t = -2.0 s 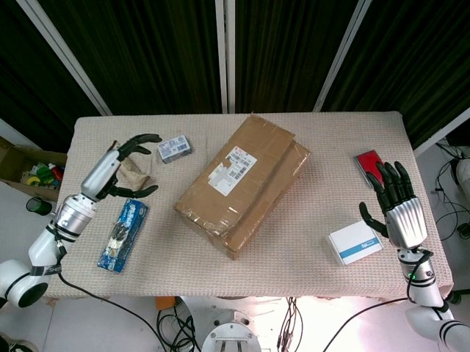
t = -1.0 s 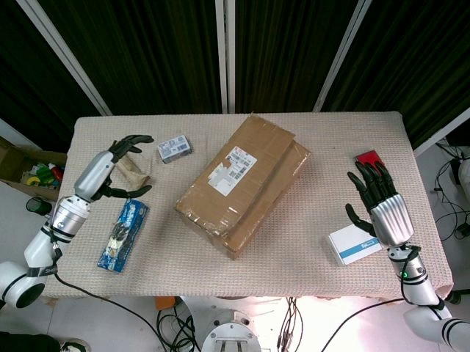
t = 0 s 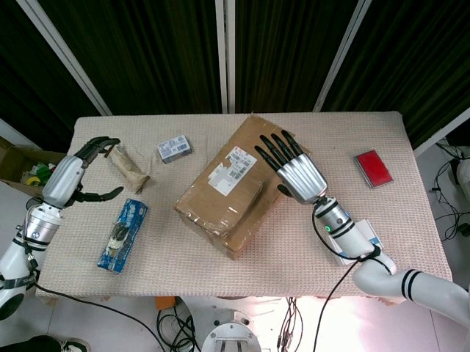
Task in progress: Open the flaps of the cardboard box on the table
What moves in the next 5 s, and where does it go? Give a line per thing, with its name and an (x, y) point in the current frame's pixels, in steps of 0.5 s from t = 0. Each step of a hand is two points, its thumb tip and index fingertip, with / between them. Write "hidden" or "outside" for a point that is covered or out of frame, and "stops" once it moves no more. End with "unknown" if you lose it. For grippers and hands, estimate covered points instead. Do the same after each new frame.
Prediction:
brown cardboard box: (242, 185) (242, 185) (241, 184) (238, 180) (230, 179) (240, 186) (240, 186) (241, 186) (242, 186) (244, 186) (247, 187)
left robot hand: (123, 188)/(120, 142) (105, 189)/(100, 142) (92, 190)/(86, 145) (85, 189)/(79, 144) (88, 191)/(81, 147) (95, 194)/(90, 150) (95, 193)/(90, 151) (95, 194)/(90, 152) (98, 195)/(94, 153) (105, 198)/(102, 155) (112, 200)/(110, 158)
right robot hand: (279, 186)/(256, 147) (266, 184)/(240, 141) (247, 173)/(223, 125) (214, 150)/(194, 112) (195, 140)/(175, 103) (215, 152)/(208, 144) (231, 156)/(227, 149) (232, 160)/(224, 152) (235, 158)/(230, 151) (254, 161)/(251, 154) (285, 177)/(280, 173)

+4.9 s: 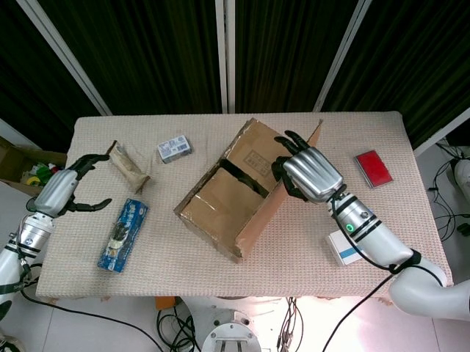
brown cardboard box: (245, 186) (255, 192) (248, 194) (248, 194) (248, 194) (250, 193) (250, 192) (254, 184) (259, 176) (252, 190) (250, 192)
left robot hand: (112, 199)/(109, 157) (115, 203)/(113, 161) (117, 205)/(116, 163) (117, 206)/(116, 164) (115, 206)/(114, 165) (111, 206)/(110, 164) (110, 206)/(110, 165) (111, 206)/(110, 165) (112, 205)/(111, 164) (159, 218)/(167, 174) (235, 219)/(245, 180)
right robot hand: (278, 173)/(275, 168) (314, 192)/(303, 195) (328, 191)/(308, 156) (294, 197)/(276, 151) (267, 195)/(250, 144) (260, 185)/(246, 139) (268, 166)/(258, 125) (300, 136)/(297, 96) (337, 106)/(342, 76) (340, 109)/(353, 70) (369, 131)/(379, 88)

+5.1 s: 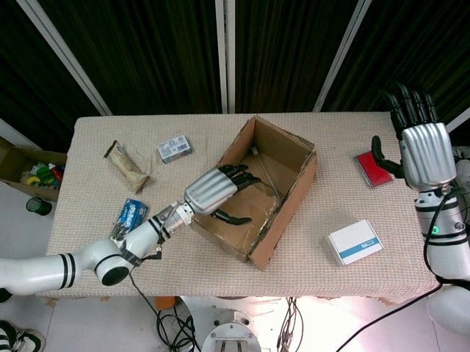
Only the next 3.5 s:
brown cardboard box: (250, 192) (250, 192) (250, 193) (248, 197) (246, 202) (244, 202) stops
left robot hand: (251, 219)/(261, 180) (267, 212)/(268, 174) (263, 214)/(257, 182) (257, 219)/(250, 187) (242, 233)/(234, 197) (220, 242)/(208, 206) (196, 252)/(172, 228) (166, 249)/(164, 205)
right robot hand: (376, 136)/(385, 92) (391, 162)/(396, 115) (393, 162)/(397, 116) (389, 163)/(394, 117) (375, 170)/(376, 125) (364, 175)/(363, 131) (363, 179)/(362, 136) (367, 200)/(362, 161)

